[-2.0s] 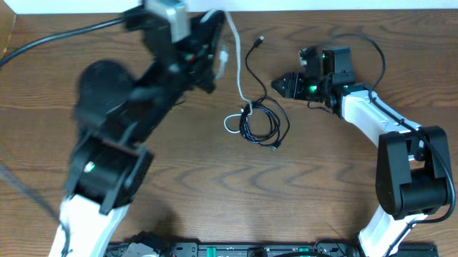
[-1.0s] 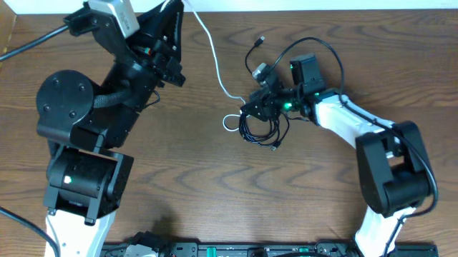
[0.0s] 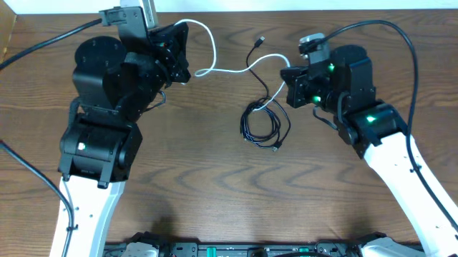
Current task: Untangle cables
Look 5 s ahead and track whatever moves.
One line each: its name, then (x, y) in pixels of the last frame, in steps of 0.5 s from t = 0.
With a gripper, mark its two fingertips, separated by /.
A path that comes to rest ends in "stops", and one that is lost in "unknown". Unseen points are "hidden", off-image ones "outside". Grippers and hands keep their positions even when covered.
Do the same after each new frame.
white cable: (233, 64) (259, 49) (269, 64) (317, 94) (334, 100) (331, 104) (329, 93) (328, 91) (330, 90) (332, 90) (337, 89)
robot's left gripper: (184, 26)/(185, 26) (193, 41)/(194, 41) (239, 52)/(240, 52) (310, 75)/(319, 76) (276, 84)/(304, 82) (226, 93)/(254, 87) stops
robot's right gripper: (282, 72)/(282, 72) (319, 37)/(319, 37) (302, 57)/(302, 57) (347, 77)/(347, 77) (351, 86)/(351, 86) (333, 88)/(333, 88) (361, 76)/(368, 78) (337, 85)/(362, 88) (350, 83)/(370, 86) (334, 76)/(356, 76) (347, 59)/(371, 61)

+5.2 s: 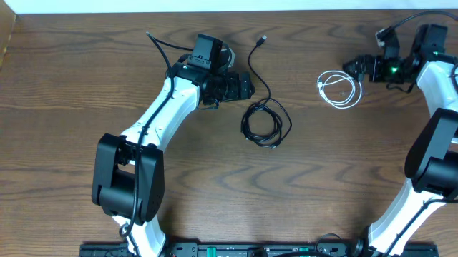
white cable: (339, 89) (339, 90) (341, 91) (341, 93) (341, 98) (378, 84) (442, 61) (436, 61) stops
robot's left gripper: (226, 93)/(254, 90) (226, 93)/(254, 90) (226, 93)/(254, 90) (226, 93)/(254, 90) (226, 93)/(254, 90) (226, 92)/(254, 89) (227, 90)/(255, 87) (226, 86)/(253, 83) (188, 82)/(216, 74) (183, 88)/(213, 83) (183, 90)/(213, 85)
robot's right gripper: (343, 69)/(366, 69) (335, 78)/(361, 74) (339, 83)/(360, 79) (341, 87)/(357, 84) (351, 91)/(351, 91) (400, 56)/(400, 56) outside (439, 29)/(448, 33) (345, 47)/(358, 48) (277, 76)/(290, 75) (257, 91)/(272, 94)

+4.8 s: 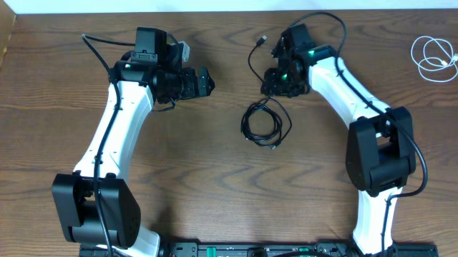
thick black cable: (261, 110) (261, 110) (261, 110) (262, 110) (263, 109) (259, 96) (251, 69) (257, 70) (264, 75) (265, 76) (268, 76)
thin black cable: (266, 125) (266, 125) (266, 125) (267, 124) (268, 123) (264, 107) (256, 74) (263, 76) (268, 84) stops
robot's left gripper: (183, 90)/(213, 85) (182, 93)/(213, 89) (182, 94)/(213, 91) (182, 94)/(213, 90) (182, 94)/(213, 90) (184, 90)/(211, 87) (190, 84)/(216, 80) (210, 66)/(232, 63) (237, 68)/(257, 59) (242, 62)/(260, 46) (258, 65)/(267, 55)
robot's right gripper: (262, 90)/(275, 91) (251, 93)/(266, 96) (252, 94)/(262, 97) (251, 98)/(261, 101) (252, 103)/(261, 105) (257, 94)/(257, 94) (254, 55)/(254, 55) (262, 47)/(262, 47) (264, 47)/(264, 47) stops

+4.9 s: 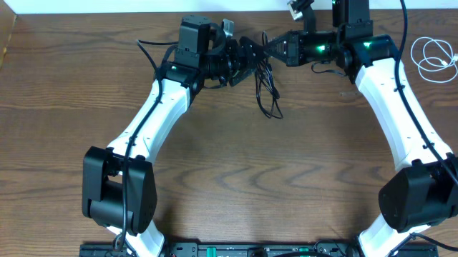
thick black cable: (265, 77) (275, 74) (276, 75) (280, 76) (287, 79) (296, 84) (298, 83) (298, 83) (299, 77) (296, 79) (292, 84)
thin black cable: (268, 85) (278, 79) (282, 80) (288, 82) (295, 85) (304, 90) (305, 90) (306, 89) (307, 85) (303, 88) (298, 92)
robot's left gripper: (256, 66)/(268, 53) (262, 62)/(263, 61) (270, 71)/(274, 67) (271, 74)/(285, 62) (282, 72)/(292, 63) (294, 71)/(295, 71) (286, 77)/(295, 72) (291, 77)/(302, 79) (282, 69)/(294, 75) (284, 72)/(295, 80) (258, 77)/(272, 79)
robot's right gripper: (265, 48)/(265, 48) (272, 47)/(272, 47) (275, 48)/(275, 48) (275, 49)/(275, 49) (277, 49)/(277, 49) (293, 50)/(293, 50) (294, 50)/(294, 50) (295, 51)/(295, 51) (295, 52)/(295, 52) (295, 53)/(295, 53) (300, 67)/(306, 68)

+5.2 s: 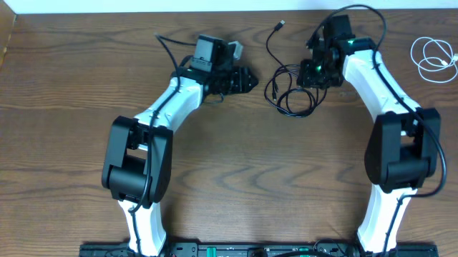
thick black cable: (290, 86) (290, 83) (286, 73) (286, 67) (283, 75) (269, 103) (266, 110) (266, 110) (266, 110) (266, 106) (267, 94)
thin black cable: (296, 94) (295, 93) (292, 82) (294, 74) (294, 83) (291, 108) (291, 114) (291, 114) (291, 114) (291, 111) (289, 103)
robot's left gripper: (243, 83)/(257, 82) (242, 90)/(256, 88) (245, 88)/(259, 86) (264, 74)/(274, 72) (268, 87)/(282, 81) (238, 96)/(252, 89) (238, 95)/(253, 91) (244, 97)/(259, 96) (247, 99)/(261, 98) (253, 101)/(260, 100) (260, 68)/(261, 68)
robot's right gripper: (298, 83)/(305, 83) (307, 97)/(309, 97) (298, 94)/(298, 94) (297, 57)/(297, 57) (281, 63)/(281, 63) (335, 34)/(335, 34) (332, 40)/(332, 40) (332, 42)/(332, 42) stops

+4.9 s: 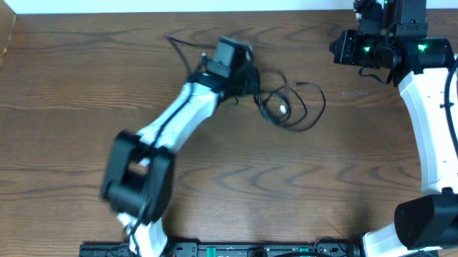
thick black cable: (266, 97) (274, 82) (254, 73) (236, 65) (224, 60) (219, 59) (219, 63) (220, 73) (255, 87) (262, 97) (262, 100)
thin black cable: (291, 106) (281, 94) (268, 84) (254, 75) (245, 69) (242, 64) (241, 63) (242, 68) (269, 76) (277, 84) (278, 86)
robot's left gripper: (259, 78)/(260, 78) (262, 59)/(263, 59) (235, 48)/(236, 47) (218, 43)/(219, 42) (209, 40)/(209, 39) (209, 41)/(209, 40) (210, 46)/(210, 44) (211, 48)/(211, 46) (193, 76)/(213, 61) (214, 74)/(242, 61) (256, 82)/(270, 79)
robot's right gripper: (330, 46)/(331, 46) (315, 47)/(320, 46) (274, 72)/(282, 67) (248, 71)/(262, 63) (234, 67)/(247, 68) (227, 51)/(241, 53) (234, 43)/(234, 43) (238, 57)/(238, 57) (278, 67)/(278, 67) (276, 72)/(276, 72) (276, 72)/(276, 72)

